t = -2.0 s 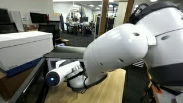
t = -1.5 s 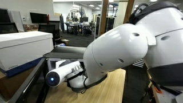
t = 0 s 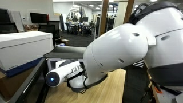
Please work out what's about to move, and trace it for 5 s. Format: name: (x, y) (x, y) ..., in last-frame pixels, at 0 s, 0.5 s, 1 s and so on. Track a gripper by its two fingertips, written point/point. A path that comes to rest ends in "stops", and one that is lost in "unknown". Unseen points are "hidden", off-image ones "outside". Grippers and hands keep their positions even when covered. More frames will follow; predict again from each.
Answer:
gripper: (72, 66)/(67, 74) (72, 66)/(67, 74) (74, 64)/(69, 72) (75, 64)/(71, 72) (76, 65)/(71, 72) (75, 65)/(71, 72) (75, 67)/(72, 71) (74, 69)/(73, 70) (73, 69)/(72, 69) (70, 71)/(69, 72) (69, 72)/(68, 73)

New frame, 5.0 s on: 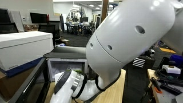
gripper: (69, 72)/(68, 73) (75, 65)/(71, 70) (80, 64)/(74, 71) (80, 66)/(73, 72) (76, 67)/(70, 73) (73, 66)/(67, 73) (75, 61)/(69, 67) (76, 61)/(70, 67) (77, 62)/(73, 68) (78, 62)/(74, 68) (78, 64)/(76, 67)

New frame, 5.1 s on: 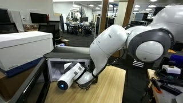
green and white snack bag: hidden hidden hidden (72, 70) hidden hidden hidden (70, 63) (69, 56) (69, 50) (68, 46)
gripper: (78, 64)/(76, 67) (76, 66)/(75, 67) (75, 70)/(74, 72) (77, 74)/(76, 76) (78, 75)/(77, 78) (73, 74)/(71, 77) (66, 67)/(63, 70) (63, 56)/(59, 59) (65, 45)/(61, 47) (67, 42)/(63, 44) (67, 39)/(64, 41)

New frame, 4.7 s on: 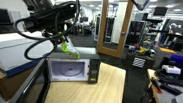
green and white snack bag: (69, 48) (68, 45) (67, 43) (67, 41) (70, 39) (71, 39) (74, 41) (78, 42) (82, 44) (86, 45) (87, 46)
gripper: (67, 41)/(64, 43) (67, 39)/(64, 40) (66, 39)/(63, 40) (68, 35)/(65, 35) (72, 32)/(69, 32) (73, 33)/(70, 33) (73, 35)/(71, 35) (79, 37)/(77, 37) (83, 40)/(81, 40) (89, 41)/(87, 41) (91, 42)/(88, 42)

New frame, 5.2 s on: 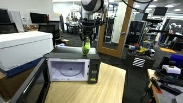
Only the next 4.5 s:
green and white snack bag: (86, 47) (84, 47) (85, 46) (90, 48) (93, 49) stops
gripper: (91, 46)/(85, 46) (90, 49)/(79, 49) (88, 48)/(77, 49) (87, 48)/(75, 49) (89, 43)/(78, 46) (90, 42)/(81, 47) (90, 43)/(84, 49) (99, 46)/(95, 50) (99, 48)/(95, 52) (82, 55)/(78, 65)

